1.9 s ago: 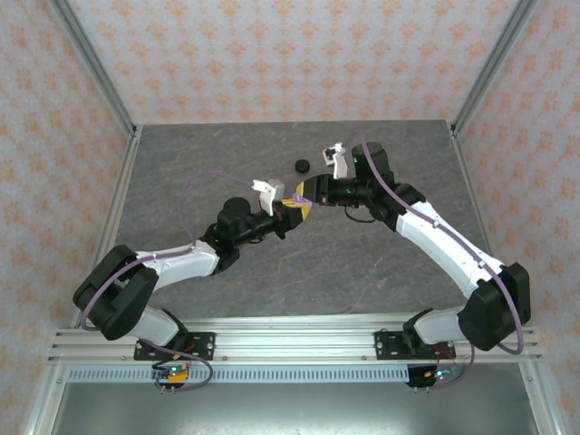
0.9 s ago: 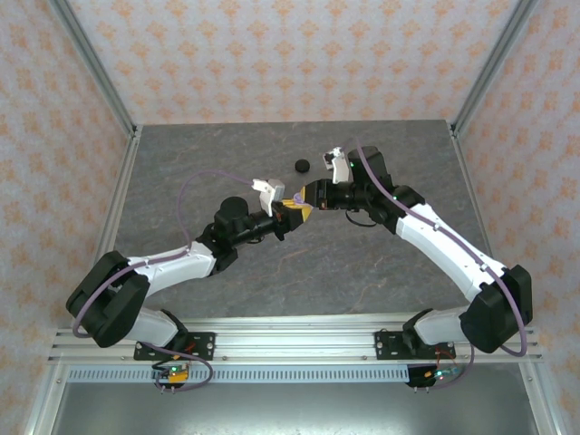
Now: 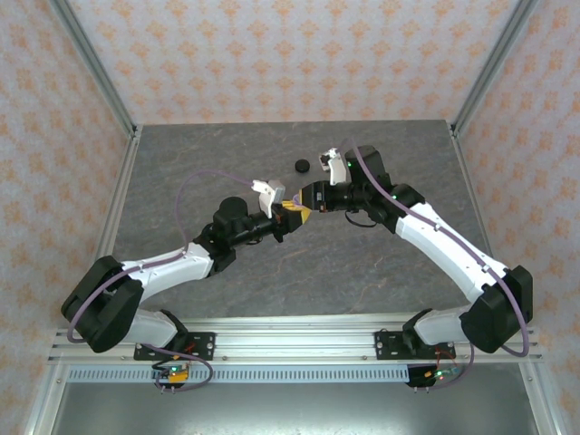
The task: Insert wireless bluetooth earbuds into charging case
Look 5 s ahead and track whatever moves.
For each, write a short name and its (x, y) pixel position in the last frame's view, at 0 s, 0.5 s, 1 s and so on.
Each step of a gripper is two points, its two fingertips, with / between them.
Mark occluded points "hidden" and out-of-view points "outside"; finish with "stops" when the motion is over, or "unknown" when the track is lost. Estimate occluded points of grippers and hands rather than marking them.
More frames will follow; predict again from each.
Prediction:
purple round charging case: (299, 200) (299, 202) (299, 203) (299, 204) hidden (307, 209) (309, 213) (309, 214) (308, 210) (308, 206) hidden
purple earbud: (296, 198) (297, 200) (297, 201) (297, 202) hidden (305, 209) (308, 213) (307, 214) (307, 213) hidden hidden
left gripper: (293, 201)/(309, 208) (293, 202)/(309, 209) (293, 202)/(309, 211) (293, 202)/(309, 212) (295, 202)/(310, 213) (299, 208)/(313, 217) (301, 213)/(314, 222) (301, 214)/(313, 222) (300, 210)/(313, 217) (301, 199)/(310, 208) (300, 183)/(302, 197)
right gripper: (299, 199)/(298, 195) (299, 201)/(298, 196) (298, 202)/(297, 198) (297, 204)/(295, 200) (299, 203)/(297, 198) (306, 195)/(306, 189) (308, 197)/(306, 190) (307, 201)/(305, 195) (311, 199)/(309, 193) (327, 198)/(326, 191) (353, 202)/(352, 197)

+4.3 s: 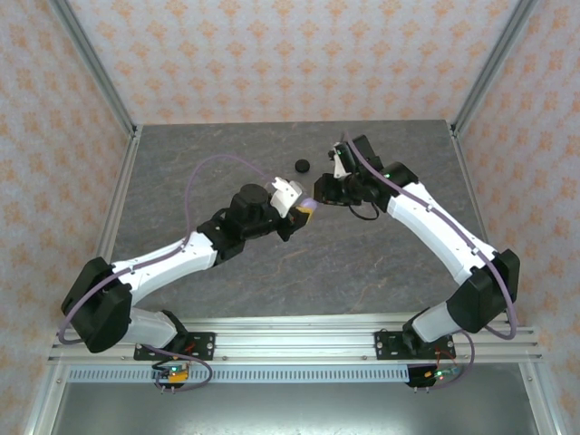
purple round charging case: (308, 206) hidden hidden hidden hidden hidden (304, 192) stops
left gripper: (301, 205)/(313, 212) (300, 189)/(305, 201) (303, 182)/(304, 195) (306, 181)/(306, 195) (306, 180)/(307, 197) (306, 179)/(307, 198) (280, 176)/(280, 195) (225, 183)/(241, 198) (184, 194)/(224, 202) (173, 199)/(217, 202) (170, 201)/(214, 201)
right gripper: (316, 196)/(315, 189) (342, 200)/(341, 195) (352, 205)/(351, 199) (352, 208)/(351, 202) (353, 209)/(352, 203) (353, 209)/(353, 204) (375, 217)/(378, 208) (391, 217)/(428, 214) (401, 214)/(437, 220) (402, 209)/(438, 218) (400, 204)/(436, 214)

